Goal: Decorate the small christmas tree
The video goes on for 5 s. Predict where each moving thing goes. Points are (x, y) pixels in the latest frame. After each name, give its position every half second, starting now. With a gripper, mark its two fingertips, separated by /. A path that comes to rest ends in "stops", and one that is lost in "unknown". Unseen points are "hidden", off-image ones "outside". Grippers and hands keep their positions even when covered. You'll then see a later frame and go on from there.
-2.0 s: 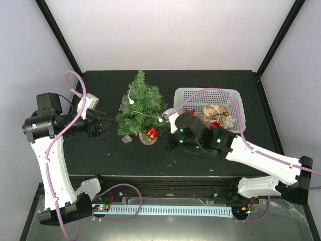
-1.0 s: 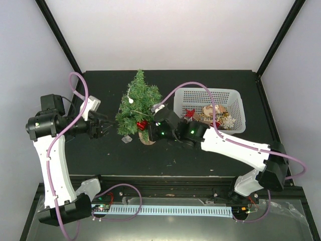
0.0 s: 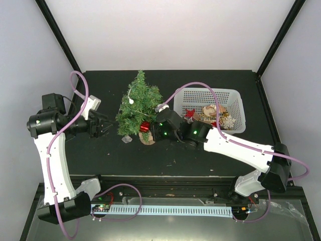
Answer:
white plastic basket: (209, 110) (209, 110) (209, 110) (209, 110) (209, 110) (209, 110) (209, 110) (209, 111) (209, 114) (210, 126) (209, 139)
silver berry sprig: hidden hidden hidden hidden hidden hidden hidden (187, 119) (186, 122) (188, 131) (186, 142)
robot's right gripper: (150, 127)/(154, 126) (156, 125)/(162, 124) (149, 135)/(149, 135) (143, 135)/(143, 135) (146, 130)/(146, 130) (148, 131)/(148, 131) (159, 125)/(166, 123) (200, 110)/(208, 112) (198, 127)/(205, 129) (195, 143)/(201, 144) (191, 146)/(200, 146)

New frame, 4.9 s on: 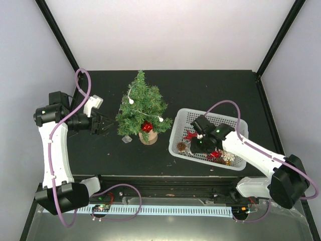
burlap bow: hidden (202, 147) (202, 147) (203, 146) (205, 140) (200, 125) (180, 118) (151, 135) (143, 138) (140, 138) (139, 142)
robot's left gripper: (109, 119)/(116, 123) (109, 120)/(116, 124) (109, 119)/(116, 123) (109, 119)/(116, 122) (106, 113)/(114, 117) (104, 103)/(111, 110) (118, 105)/(123, 117) (128, 114)/(129, 129) (132, 119)/(131, 135) (133, 123)/(132, 136) (133, 130)/(133, 130)
robot's right gripper: (191, 149)/(199, 149) (193, 140)/(203, 141) (192, 141)/(199, 143) (197, 140)/(197, 140) (202, 127)/(202, 127) (202, 119)/(202, 119) (174, 115)/(174, 115) (148, 131)/(148, 131) (143, 132)/(143, 132) (141, 132)/(141, 132) (138, 133)/(138, 133)

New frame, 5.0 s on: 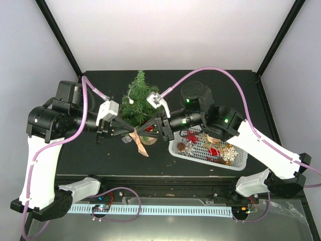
burlap bow: (138, 142) (136, 131) (129, 101) (131, 98) (134, 94) (136, 93) (137, 97) (138, 100) stops
robot's left gripper: (133, 130)/(133, 130) (131, 121)/(131, 121) (120, 92)/(120, 92) (120, 87)/(120, 87) (122, 86)/(122, 86) (124, 85)/(124, 85) (124, 89)/(124, 89) (126, 94)/(126, 94) (126, 97)/(126, 97) (125, 97)/(128, 101) (117, 92)/(129, 103)
robot's right gripper: (138, 133)/(138, 133) (142, 123)/(147, 114) (164, 109)/(171, 101) (166, 113)/(174, 106) (168, 115)/(177, 108) (171, 116)/(179, 109) stops

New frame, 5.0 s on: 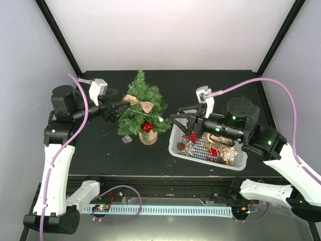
silver berry sprig: (186, 142) (186, 142) (186, 142) (186, 142) (186, 142) (187, 142) (190, 140) (193, 129) (185, 110) (177, 93) (170, 105)
robot's left gripper: (116, 92)/(129, 103) (100, 84)/(116, 95) (101, 88)/(116, 98) (104, 96)/(118, 106) (107, 84)/(120, 92) (109, 82)/(121, 90) (109, 80)/(121, 88) (110, 79)/(122, 88) (118, 81)/(128, 94) (106, 75)/(119, 83) (102, 77)/(114, 81)
robot's right gripper: (171, 117)/(179, 111) (182, 117)/(193, 115) (187, 136)/(202, 138) (184, 142)/(198, 145) (181, 141)/(194, 144) (187, 144)/(193, 144) (192, 143)/(192, 143) (199, 131)/(199, 131) (202, 116)/(202, 116) (177, 88)/(177, 88) (170, 99)/(170, 99)

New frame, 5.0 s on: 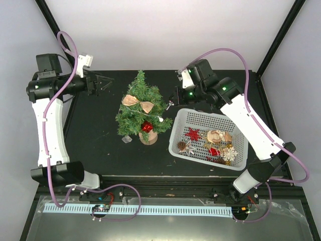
silver berry sprig: (170, 104) (163, 115) (149, 107) (145, 110) (147, 105) (148, 104) (147, 104) (144, 104) (132, 106) (121, 111) (115, 115)
robot's left gripper: (102, 76)/(114, 81) (106, 79)/(114, 86) (124, 90)/(125, 103) (133, 98)/(130, 108) (139, 108)/(136, 119) (143, 109)/(141, 120) (149, 110)/(147, 118) (149, 115)/(149, 116) (143, 115)/(143, 115) (122, 122)/(122, 122) (111, 125)/(111, 125)
robot's right gripper: (170, 99)/(170, 99) (162, 106)/(162, 106) (147, 106)/(147, 106) (141, 111)/(141, 111) (145, 104)/(145, 104) (144, 103)/(144, 103) (144, 104)/(144, 104) (143, 103)/(143, 103) (157, 99)/(166, 93) (175, 92)/(186, 87) (182, 97)/(192, 92)

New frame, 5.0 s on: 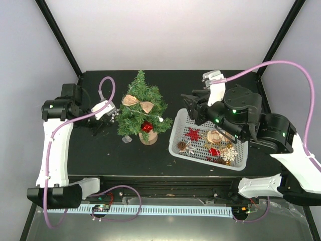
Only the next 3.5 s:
robot's left gripper: (111, 125)/(111, 125) (111, 121)/(111, 121) (118, 123)/(118, 123) (119, 122)/(120, 124) (118, 120)/(121, 125) (114, 116)/(119, 125) (104, 112)/(113, 124) (94, 100)/(106, 110)
robot's right gripper: (182, 97)/(193, 92) (182, 100)/(193, 96) (185, 101)/(195, 97) (185, 101)/(195, 97) (184, 100)/(194, 97) (184, 101)/(199, 96) (182, 102)/(203, 95) (179, 104)/(203, 96)

